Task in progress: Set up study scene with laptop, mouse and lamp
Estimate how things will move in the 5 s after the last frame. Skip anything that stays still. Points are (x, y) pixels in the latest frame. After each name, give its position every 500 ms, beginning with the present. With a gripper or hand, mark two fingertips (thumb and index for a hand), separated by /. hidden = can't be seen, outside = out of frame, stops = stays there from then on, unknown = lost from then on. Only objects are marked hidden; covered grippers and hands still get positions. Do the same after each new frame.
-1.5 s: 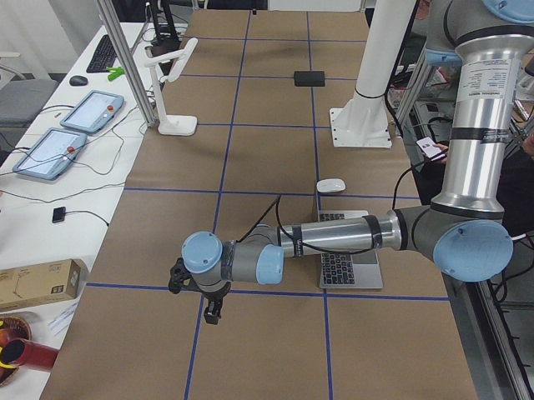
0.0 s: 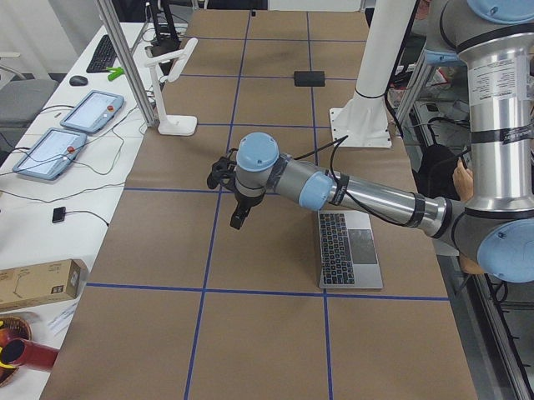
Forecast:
robot's left gripper: (239, 225)/(252, 200) (259, 196)/(278, 177) (282, 176)/(303, 161) (286, 172)/(309, 161) (294, 174)/(316, 163) (296, 180)/(319, 169) (301, 186)/(324, 176) (304, 189)/(327, 179) (302, 196)/(326, 188) (303, 199)/(324, 194) (306, 199)/(321, 196)
robot's right gripper: (253, 15)/(250, 8) (255, 20)/(250, 14) (256, 22)/(251, 17) stops

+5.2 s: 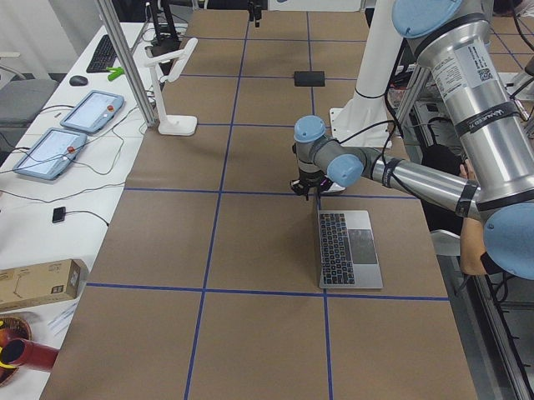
grey open laptop: (345, 247) (342, 245) (339, 244) (325, 240) (306, 229) (281, 212) (255, 195) (245, 180) (253, 169) (260, 157) (259, 155)
robot's left gripper: (306, 199)/(320, 196) (307, 199)/(311, 199) (306, 197)/(308, 197) (296, 192)/(298, 192) (276, 181)/(278, 181) (246, 152)/(247, 152) (223, 136)/(225, 137) (232, 118)/(233, 118) (242, 103)/(243, 103) stops

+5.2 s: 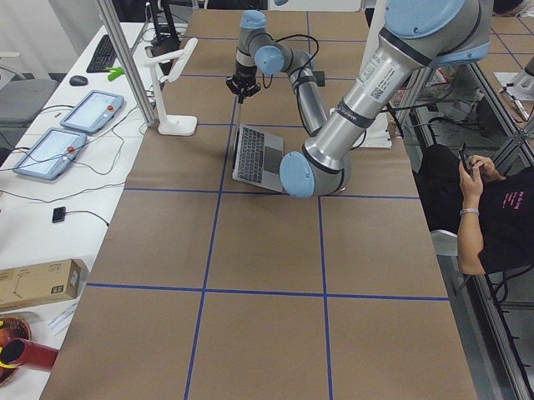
grey open laptop: (258, 156) (254, 154) (249, 152) (245, 151) (241, 152) (240, 152) (239, 153) stops
robot's left gripper: (240, 103)/(241, 103) (239, 100)/(240, 100) (234, 99)/(235, 99) (226, 102)/(227, 102) (222, 104)/(223, 104) (221, 105)/(222, 106) (223, 107)/(224, 107) (220, 101)/(232, 104) (221, 98)/(239, 101) (226, 119)/(248, 119) (238, 151)/(259, 146)
robot's right gripper: (257, 29)/(252, 23) (256, 29)/(252, 23) (256, 29)/(252, 23) (256, 29)/(252, 23) (256, 29)/(252, 23) (256, 29)/(252, 23) (256, 29)/(252, 23) (256, 29)/(252, 23) (256, 29)/(252, 23) (263, 29)/(260, 23) (285, 47)/(282, 41)

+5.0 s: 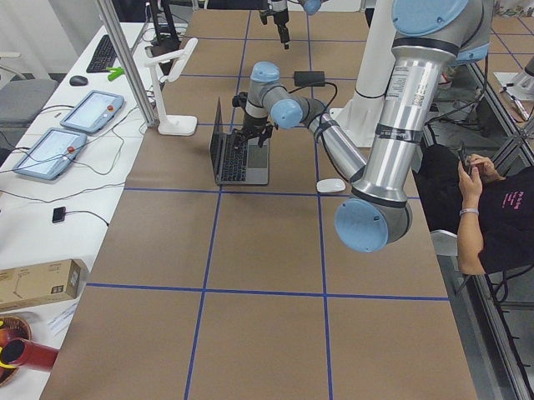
robot's left gripper: (238, 152)/(259, 147) (248, 175)/(268, 167) (248, 181)/(269, 173) (248, 182)/(269, 174) (248, 184)/(269, 176) stops
robot's right gripper: (286, 48)/(283, 42) (300, 63)/(297, 56) (306, 62)/(303, 55) (308, 64)/(306, 59) (308, 67)/(306, 63) (307, 70)/(304, 66) stops

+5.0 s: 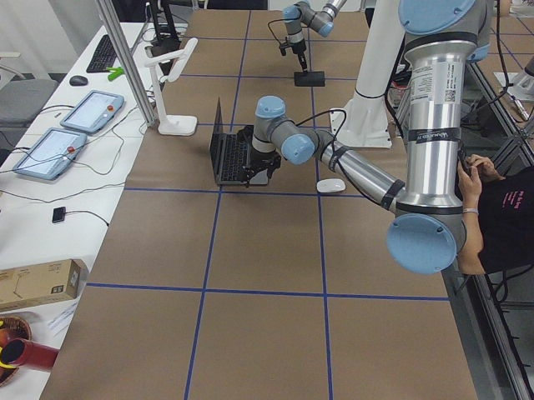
black mouse pad: (310, 78) (310, 78) (310, 78) (309, 78) (300, 74) (290, 69) (279, 65) (267, 65) (260, 70) (254, 76) (249, 85)
robot's right gripper: (306, 73)/(305, 70) (306, 73)/(305, 70) (306, 73)/(305, 70) (305, 71)/(305, 71) (301, 70)/(301, 70) (292, 60)/(292, 60) (275, 54)/(275, 54) (263, 53)/(263, 53) (249, 64)/(249, 64) (245, 70)/(245, 69) (245, 71)/(245, 71)

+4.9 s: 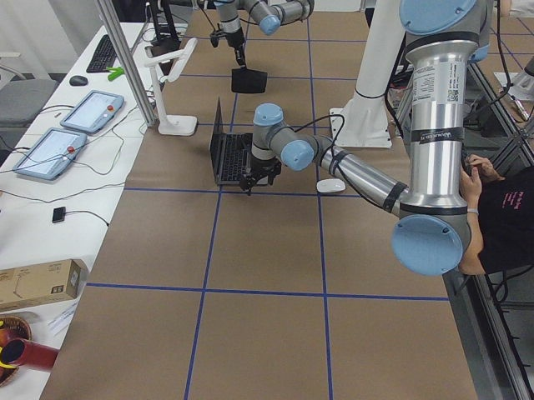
black mouse pad: (249, 81) (248, 99) (248, 115) stops
hand on the right: (471, 162)/(466, 158) (472, 167)/(468, 160) (472, 171)/(469, 162) (473, 171)/(470, 163) (474, 172)/(472, 165) (474, 171)/(471, 165) (474, 170)/(470, 165) (474, 171)/(469, 166) stops
robot's left gripper: (249, 194)/(270, 184) (249, 194)/(270, 185) (250, 194)/(269, 183) (256, 193)/(272, 179) (276, 192)/(285, 174) (303, 188)/(307, 169) (323, 189)/(324, 172) (327, 191)/(326, 174) stops
robot's right gripper: (245, 71)/(245, 71) (246, 73)/(246, 70) (245, 73)/(245, 64) (251, 66)/(249, 56) (251, 65)/(247, 57) (252, 67)/(248, 59) stops

